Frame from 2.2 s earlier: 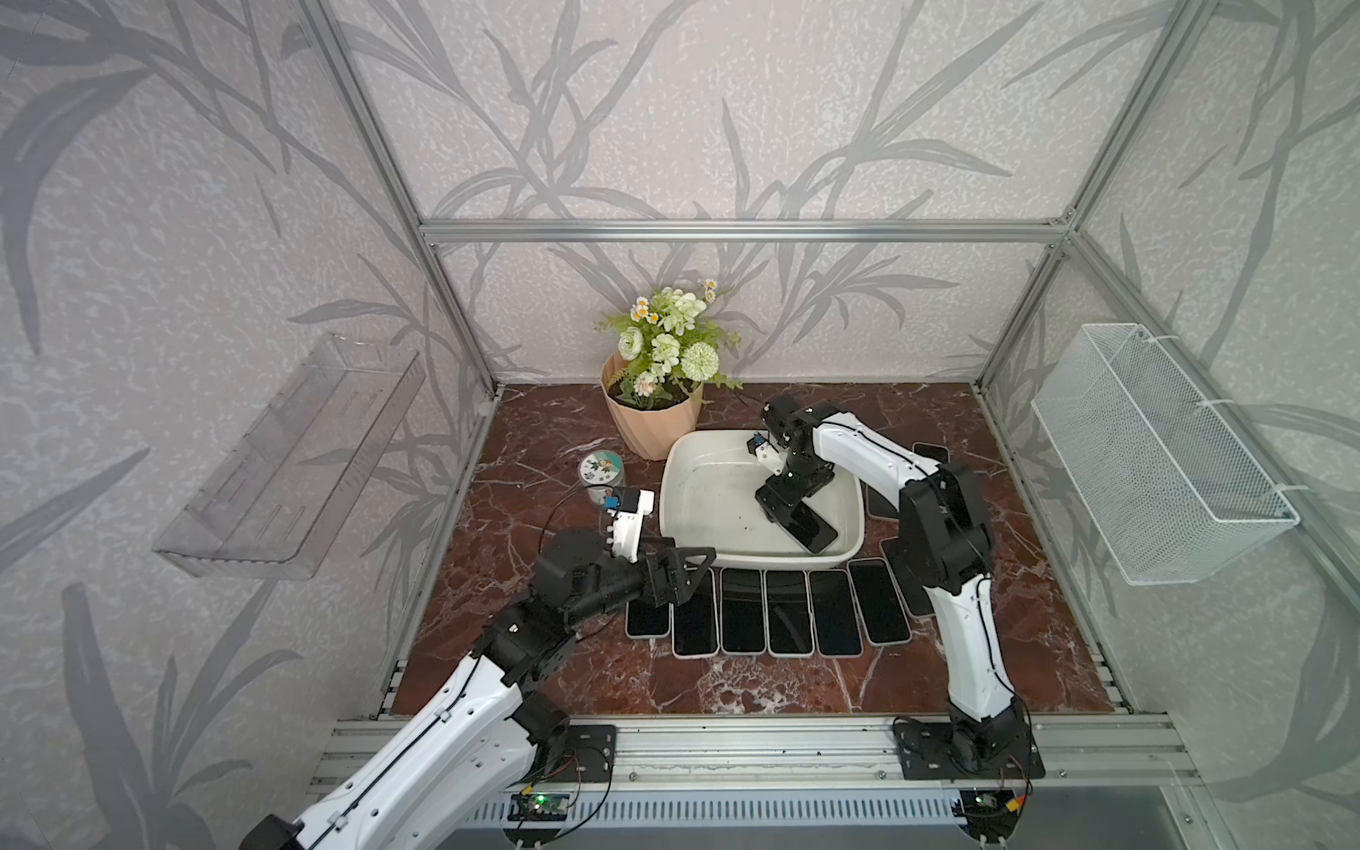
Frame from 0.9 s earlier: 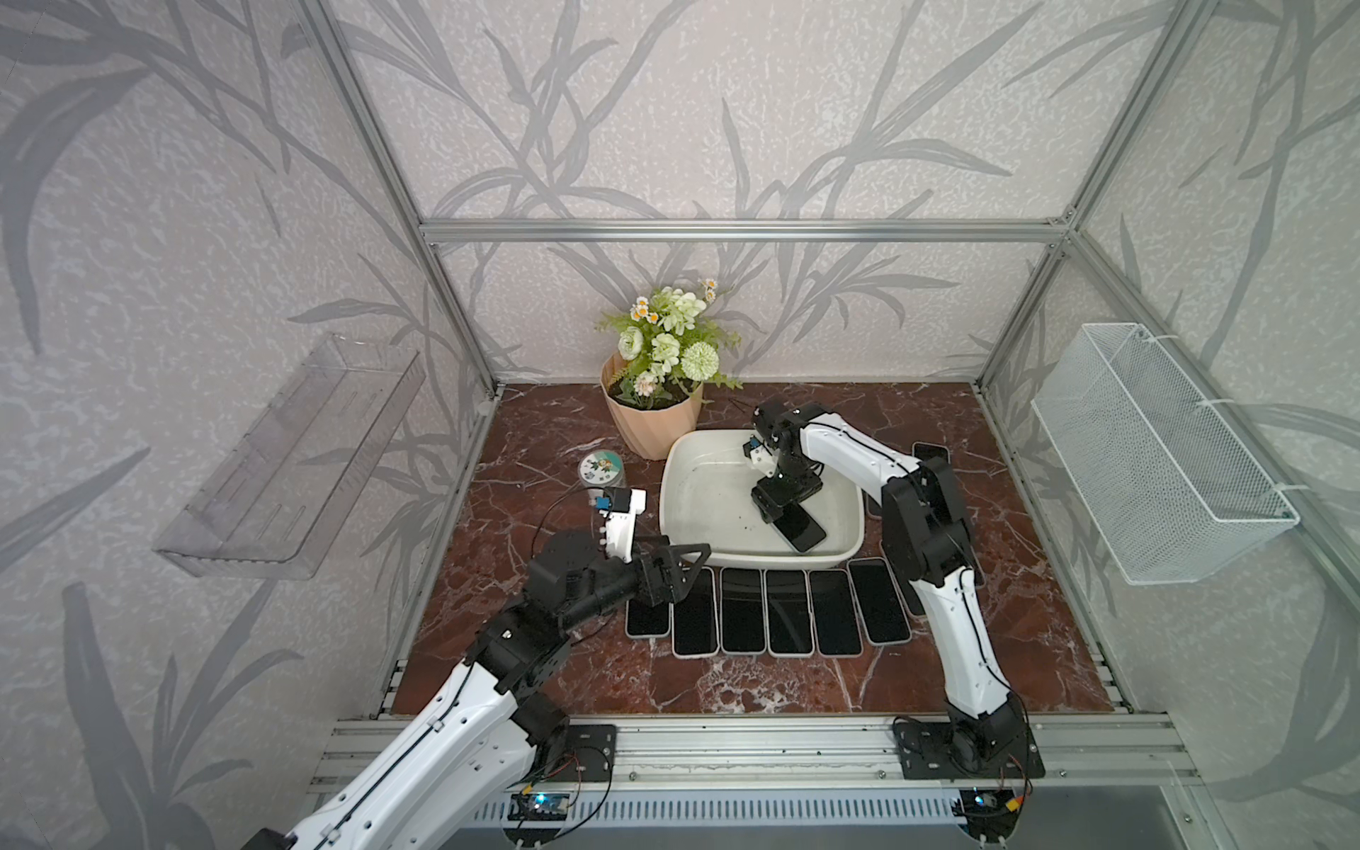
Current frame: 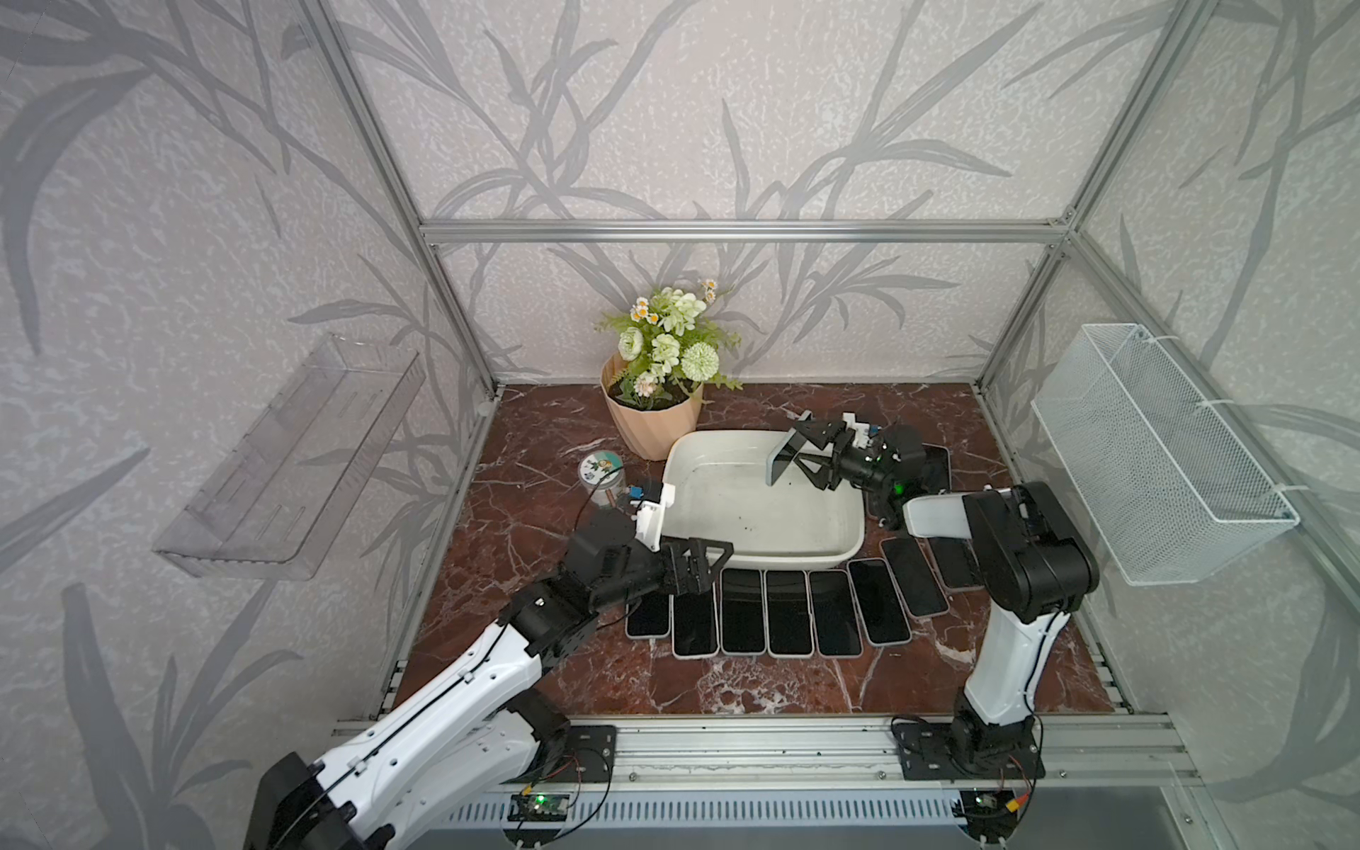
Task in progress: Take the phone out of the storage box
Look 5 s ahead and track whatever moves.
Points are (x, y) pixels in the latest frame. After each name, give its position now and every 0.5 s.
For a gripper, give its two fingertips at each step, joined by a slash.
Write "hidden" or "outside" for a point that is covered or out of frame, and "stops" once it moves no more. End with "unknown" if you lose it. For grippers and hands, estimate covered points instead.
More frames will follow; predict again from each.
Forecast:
black smartphone: (788, 448) (791, 433) (773, 467) (771, 491) (774, 496) (773, 500) (745, 512) (661, 538) (620, 568) (612, 579) (610, 583)
robot's left gripper: (690, 542)/(732, 548) (720, 476)/(774, 499) (743, 470)/(792, 498) (752, 485)/(784, 504) (764, 507)/(781, 516) (766, 511)/(774, 514) (744, 519)/(752, 522) (649, 550)/(658, 551) (614, 581)/(624, 581) stops
robot's right gripper: (794, 424)/(792, 452) (797, 410)/(792, 435) (757, 461)/(774, 475) (755, 474)/(779, 484) (760, 475)/(785, 483) (756, 472)/(788, 482) (796, 457)/(830, 463) (795, 486)/(830, 494) (794, 510)/(828, 518) stops

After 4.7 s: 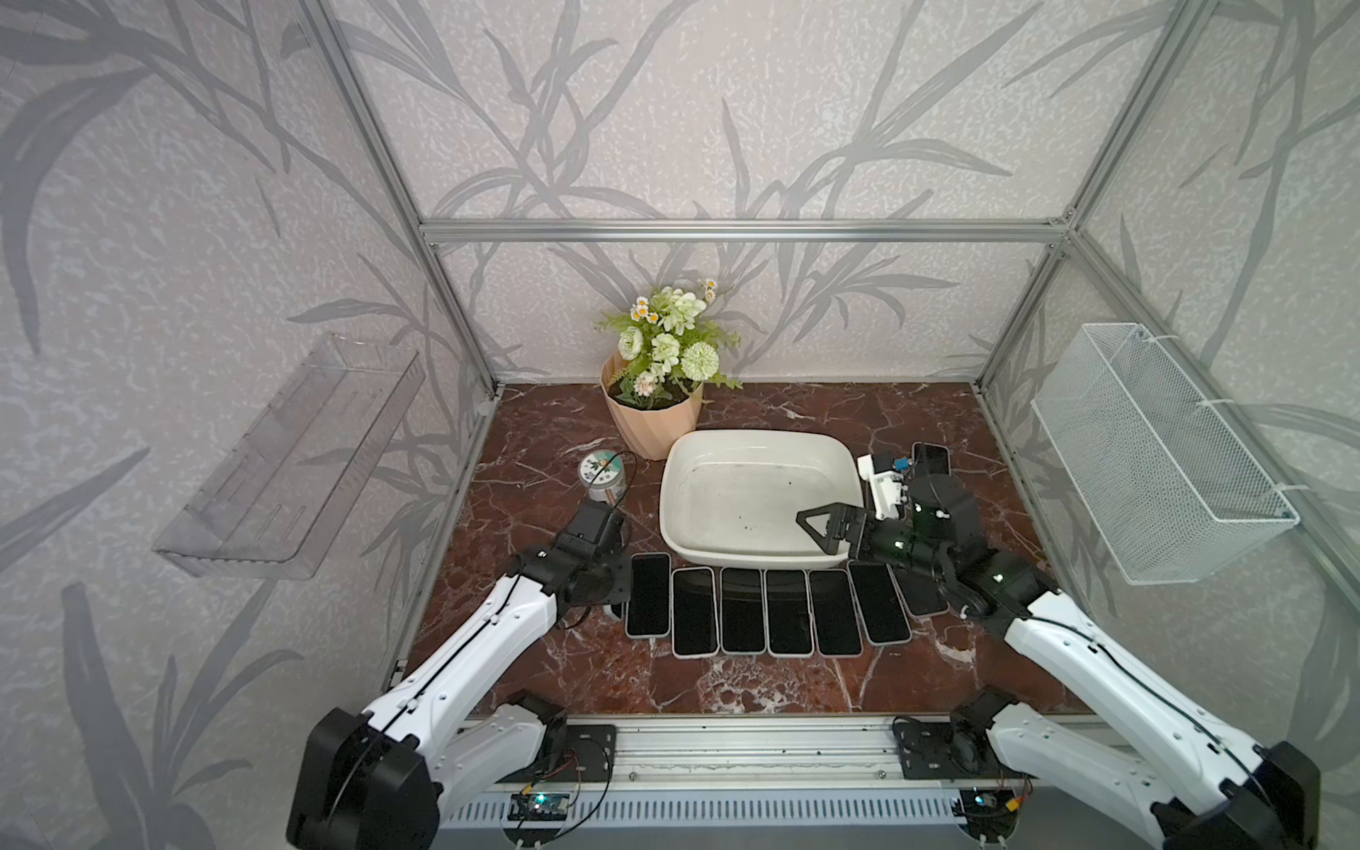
robot's left gripper: (609, 582)/(618, 582) (613, 587)/(621, 586) (612, 591)/(620, 590) (614, 587)/(624, 586) (596, 595)/(625, 591) (580, 598)/(636, 591) (584, 582)/(639, 575) (575, 531)/(630, 523) (568, 523)/(624, 515) (535, 516)/(598, 509) (531, 516)/(595, 511)
robot's right gripper: (798, 517)/(833, 523) (798, 517)/(832, 524) (799, 518)/(834, 525) (805, 518)/(840, 524) (806, 521)/(842, 527) (807, 524)/(843, 531) (809, 526)/(845, 532) (813, 525)/(851, 529) (842, 484)/(886, 490) (907, 432)/(958, 444) (896, 491)/(948, 497)

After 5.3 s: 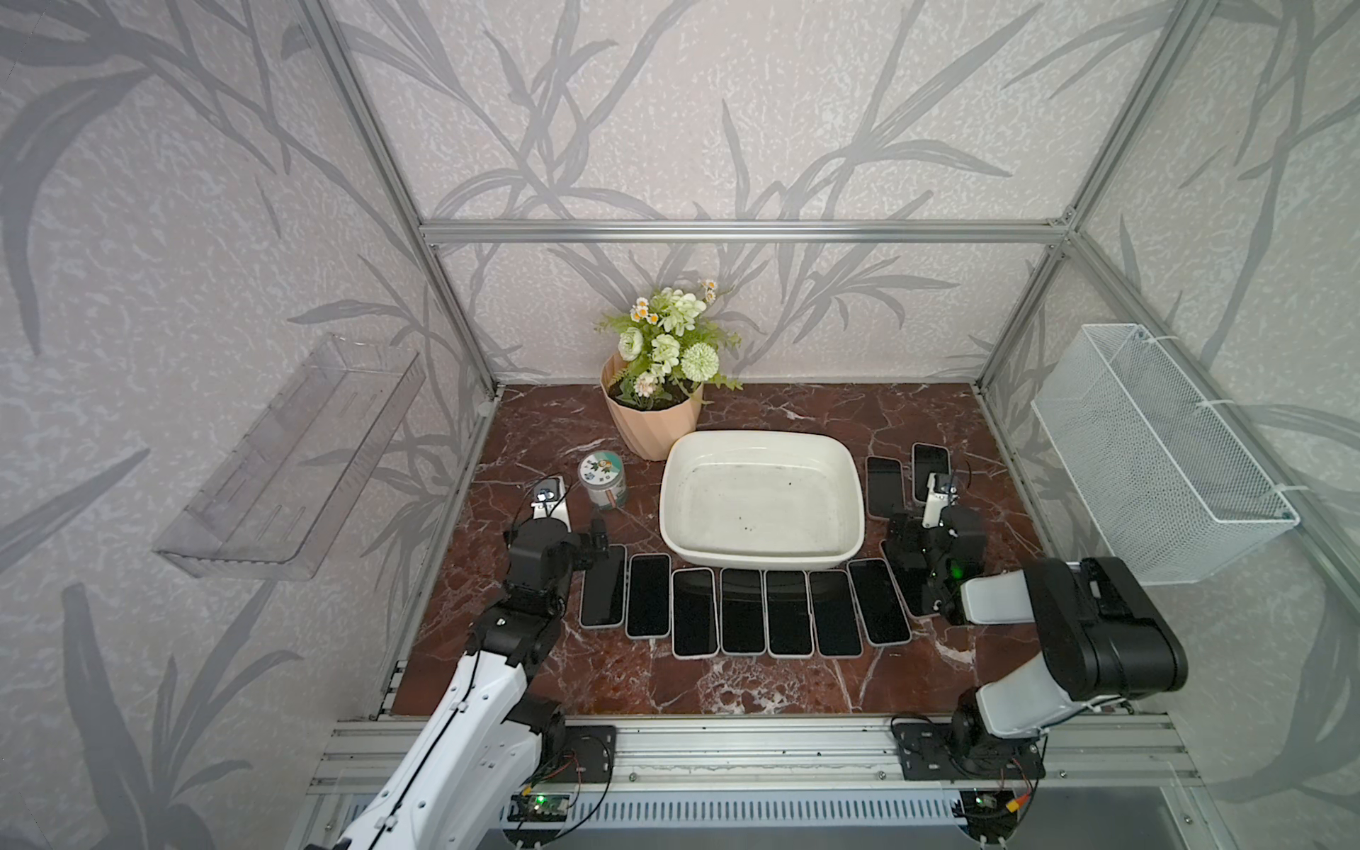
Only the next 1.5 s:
robot's left gripper: (533, 516)/(595, 511) (537, 507)/(594, 508) stops

